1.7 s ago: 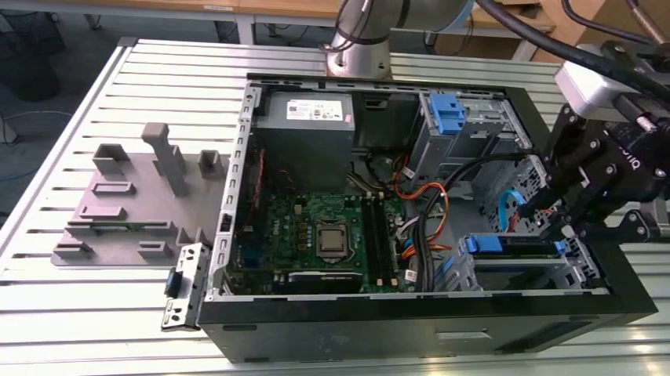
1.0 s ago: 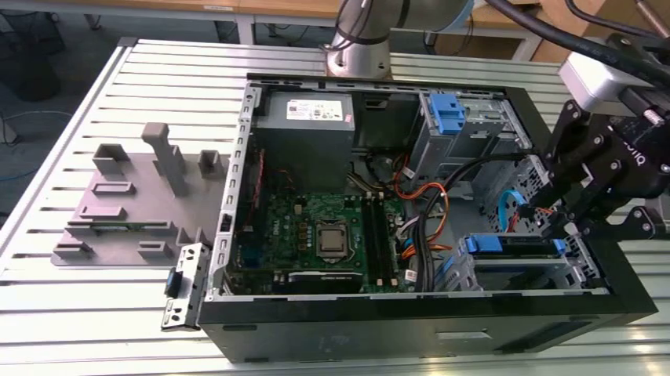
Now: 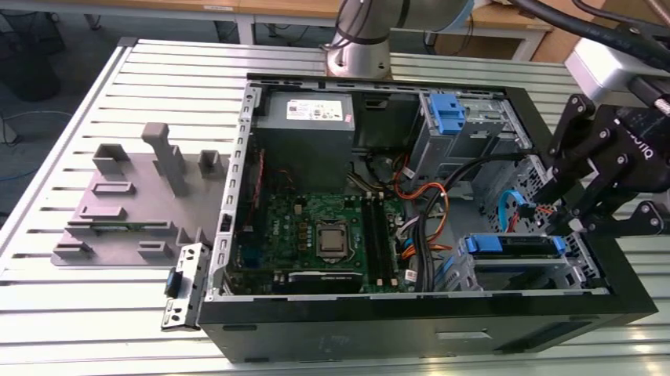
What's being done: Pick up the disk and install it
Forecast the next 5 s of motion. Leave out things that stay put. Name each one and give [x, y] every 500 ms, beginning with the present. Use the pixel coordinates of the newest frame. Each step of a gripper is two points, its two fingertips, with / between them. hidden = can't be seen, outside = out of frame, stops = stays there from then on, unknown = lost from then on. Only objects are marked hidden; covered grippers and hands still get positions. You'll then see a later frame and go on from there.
gripper: [535, 202]/[547, 232] [536, 201]/[549, 230] [538, 199]/[551, 228] [540, 197]/[552, 226] [542, 195]/[554, 224] [543, 193]/[556, 223] [545, 191]/[558, 221] [547, 189]/[561, 219] [549, 187]/[563, 217] [551, 185]/[565, 215] [553, 183]/[567, 213]

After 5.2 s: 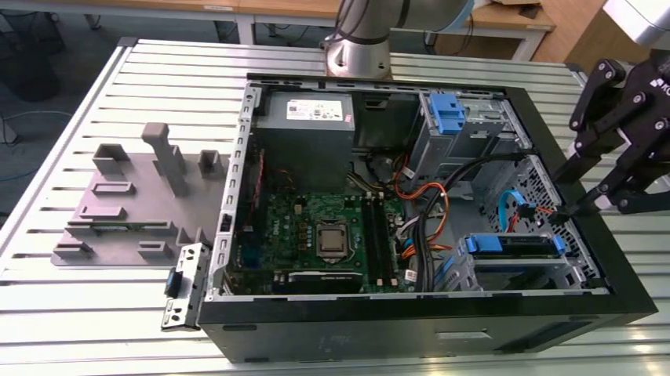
gripper: [554, 182]/[568, 212] [556, 180]/[570, 210] [558, 177]/[572, 208] [560, 175]/[575, 206] [562, 173]/[577, 204] [564, 171]/[580, 201] [566, 168]/[582, 199] [577, 156]/[594, 188] stops

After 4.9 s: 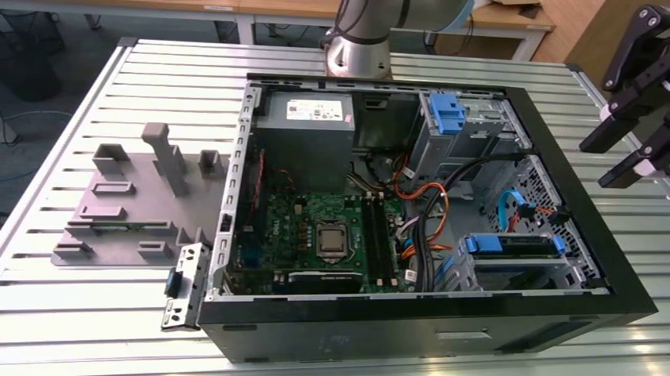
gripper: [581, 151]/[599, 183] [580, 153]/[597, 185] [579, 154]/[597, 186] [579, 154]/[596, 186] [577, 157]/[594, 188] [576, 157]/[593, 189] [572, 153]/[588, 184] [565, 158]/[581, 188] [560, 164]/[575, 194] [558, 167]/[572, 197] [552, 173]/[566, 203]

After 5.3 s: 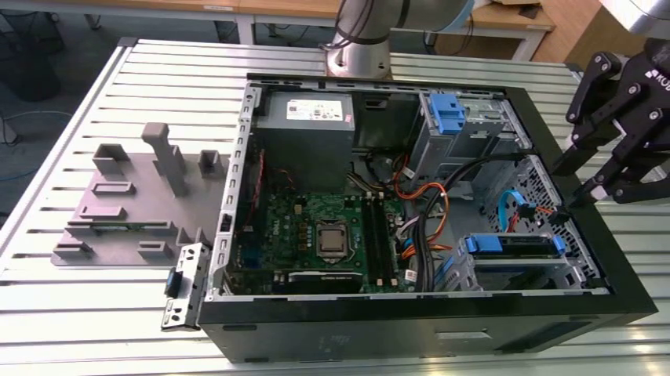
gripper: [551, 174]/[565, 204] [548, 178]/[562, 207] [543, 184]/[556, 213] [541, 186]/[554, 214] [537, 185]/[549, 213] [534, 188]/[546, 216] [532, 192]/[544, 219] [530, 195]/[541, 222] stops

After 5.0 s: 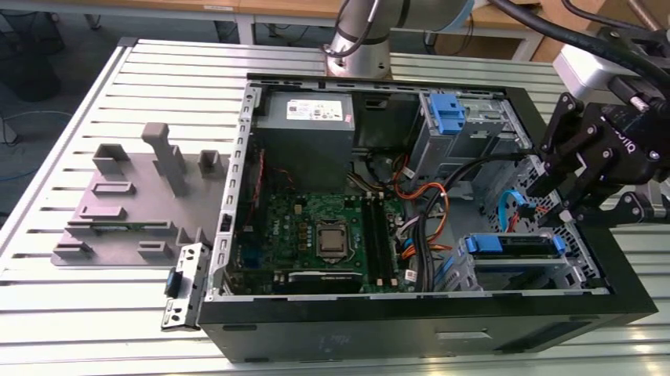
gripper: [529, 196]/[540, 224] [528, 195]/[539, 222] [525, 196]/[535, 222] [522, 199]/[532, 225] [519, 201]/[529, 228] [518, 204]/[527, 230] [516, 206]/[525, 232] [516, 206]/[525, 232] [516, 208]/[525, 231] [519, 217]/[521, 223] [519, 218]/[521, 222]

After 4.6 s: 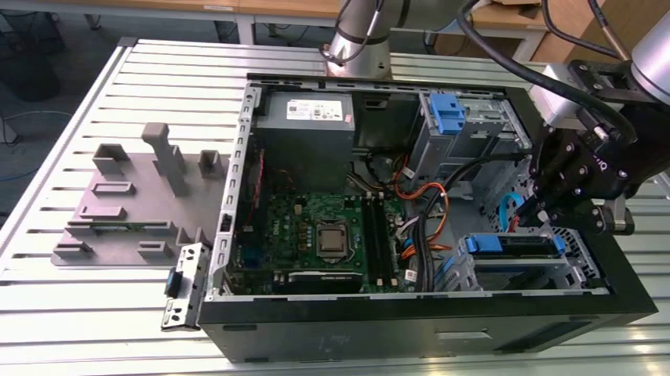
black power cable connector: [524, 216] [524, 216] [524, 218] [524, 221] [524, 223] [523, 225] [522, 226] [521, 228] [519, 230] stops
gripper: [519, 217]/[521, 222] [519, 218]/[521, 222] [519, 218]/[521, 223] [520, 223]/[522, 228] [522, 226]/[523, 231] [521, 228]/[522, 233] [519, 229]/[521, 234] stops

